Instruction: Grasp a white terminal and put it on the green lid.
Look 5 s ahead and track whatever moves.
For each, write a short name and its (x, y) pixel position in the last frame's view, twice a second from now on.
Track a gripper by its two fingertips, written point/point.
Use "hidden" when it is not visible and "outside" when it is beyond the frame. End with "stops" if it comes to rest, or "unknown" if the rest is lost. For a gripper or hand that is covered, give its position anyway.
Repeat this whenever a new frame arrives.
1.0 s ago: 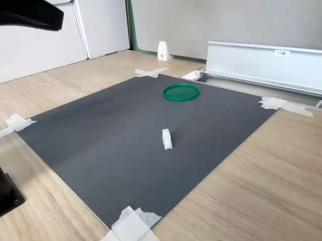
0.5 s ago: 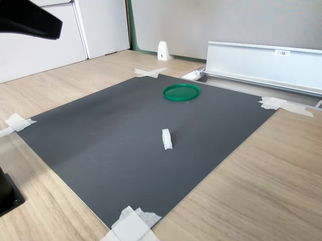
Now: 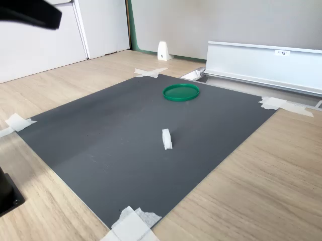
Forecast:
white terminal: (167, 139) (167, 139) (167, 139) (167, 139) (167, 139) (167, 139) (167, 139) (167, 139) (167, 139) (168, 113) (170, 70)
gripper: (57, 22)/(57, 22) outside (126, 36)/(126, 36) (135, 62)/(147, 60) (132, 85)/(180, 77) (138, 87)/(181, 79) (145, 116)/(185, 107) (140, 137)/(179, 131) (148, 143)/(186, 136) (157, 144)/(174, 142) (184, 88)/(190, 87)

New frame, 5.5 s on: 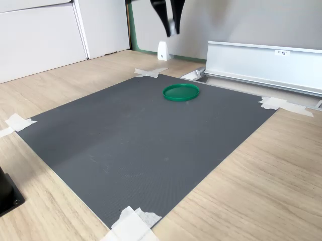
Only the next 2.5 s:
white terminal: (173, 28) (181, 75) (182, 86) stops
gripper: (171, 30)/(176, 28) (178, 74)/(183, 73) (173, 88)/(190, 86) (163, 10)/(182, 4) outside outside

